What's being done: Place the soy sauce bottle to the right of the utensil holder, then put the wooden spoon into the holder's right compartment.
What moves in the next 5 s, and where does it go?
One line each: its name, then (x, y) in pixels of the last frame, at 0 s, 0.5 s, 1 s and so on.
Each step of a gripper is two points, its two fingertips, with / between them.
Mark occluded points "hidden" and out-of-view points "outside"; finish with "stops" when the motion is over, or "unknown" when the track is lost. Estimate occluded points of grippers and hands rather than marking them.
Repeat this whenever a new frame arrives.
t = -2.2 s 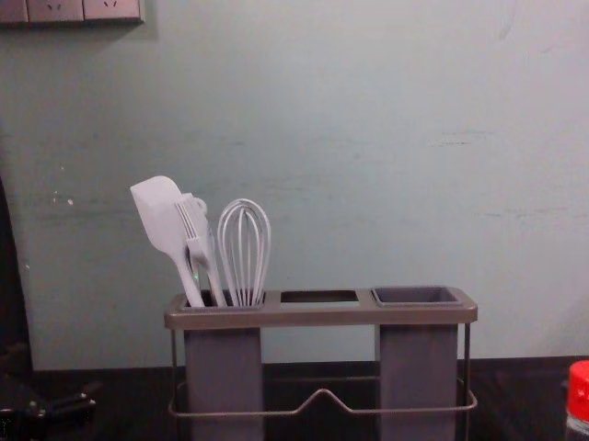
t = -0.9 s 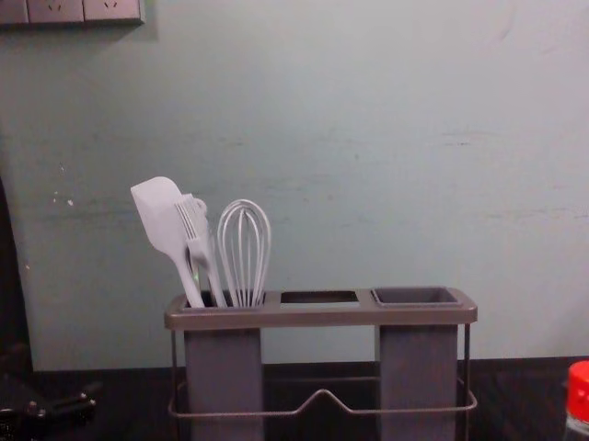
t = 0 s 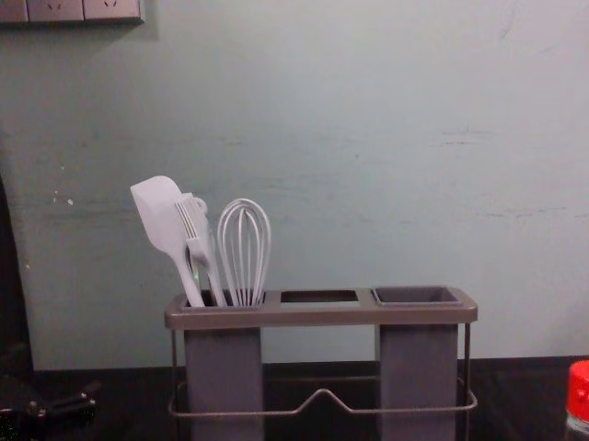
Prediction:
soy sauce bottle with red cap: (583, 419) (583, 419) (583, 419) (583, 419) (583, 419) (583, 419) (583, 419) (584, 416) (585, 409) (586, 401) (576, 391)
right gripper: outside outside outside outside (572, 340)/(587, 325) (559, 366)/(587, 342) (545, 391)/(587, 359) (544, 394)/(587, 360) (561, 360)/(587, 336) (579, 326)/(587, 312) (572, 302)/(583, 295)

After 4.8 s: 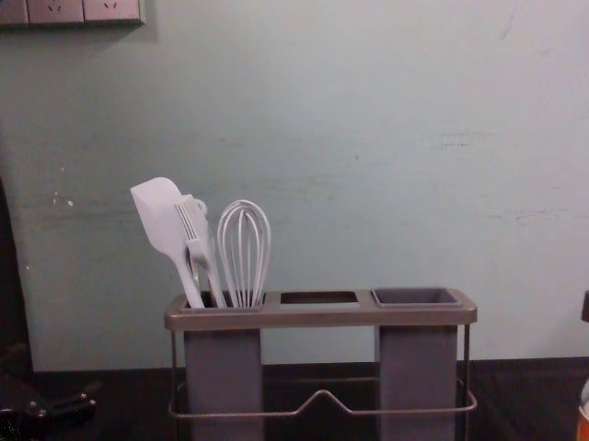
soy sauce bottle with red cap: (587, 397) (560, 382) (532, 370) (511, 372) stops
right gripper: (587, 306)/(587, 298) (547, 296)/(574, 290) (508, 289)/(558, 284) (488, 289)/(536, 284) (488, 266)/(536, 257) (486, 225)/(557, 210) (423, 352)/(496, 311) (394, 439)/(463, 402) (393, 439)/(462, 403) outside outside

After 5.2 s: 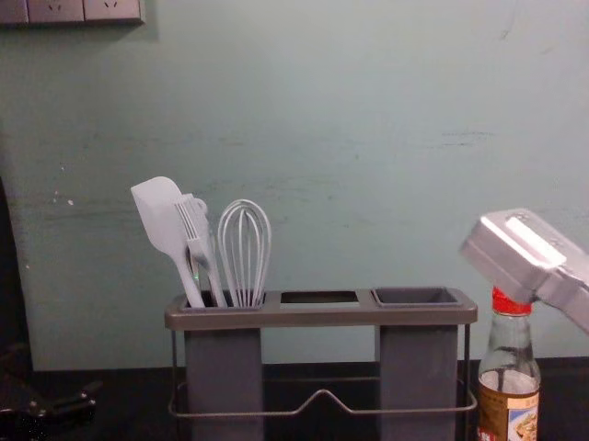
wooden spoon: hidden hidden hidden hidden hidden hidden hidden hidden (476, 388) (534, 279) (536, 280)
right gripper: outside outside outside outside outside outside outside outside (402, 354)/(479, 314) (465, 214)/(550, 182) (466, 214)/(555, 181)

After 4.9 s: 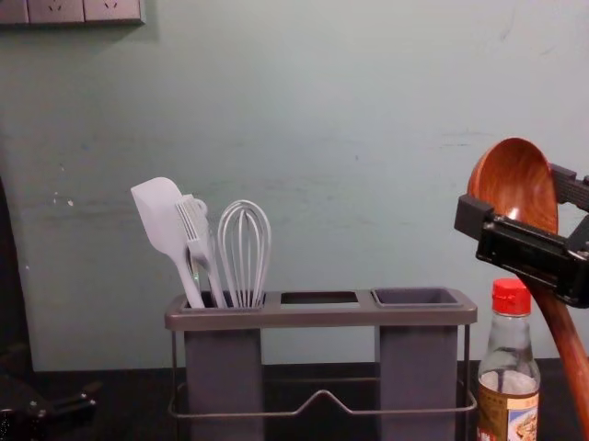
wooden spoon: (537, 280) (530, 278) (491, 236) (430, 166) (395, 139) (387, 181) (397, 237) (402, 268) (405, 295) (400, 309) (398, 315)
right gripper: (467, 215)/(557, 181) (462, 212)/(548, 180) (427, 170)/(508, 140) (373, 103)/(447, 75) (341, 79)/(410, 49) (335, 121)/(399, 86) (341, 177)/(405, 141) (349, 209)/(412, 173) (357, 223)/(421, 188) (370, 169)/(444, 133) (463, 114)/(535, 83)

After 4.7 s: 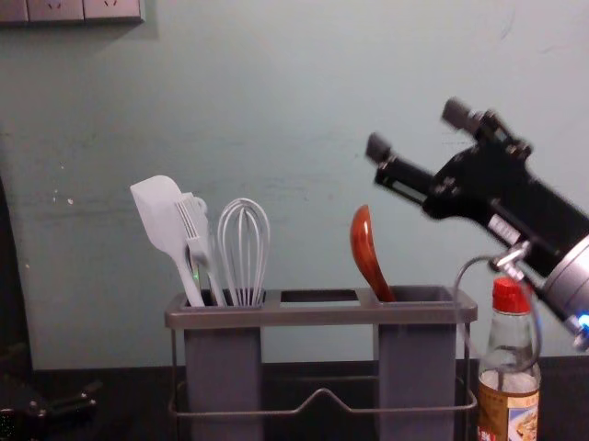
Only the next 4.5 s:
right gripper: (375, 147)/(453, 111) (522, 92)/(587, 64) (561, 180)/(587, 155) (573, 274)/(587, 250) (560, 338)/(587, 311) (559, 361)/(587, 333) stops

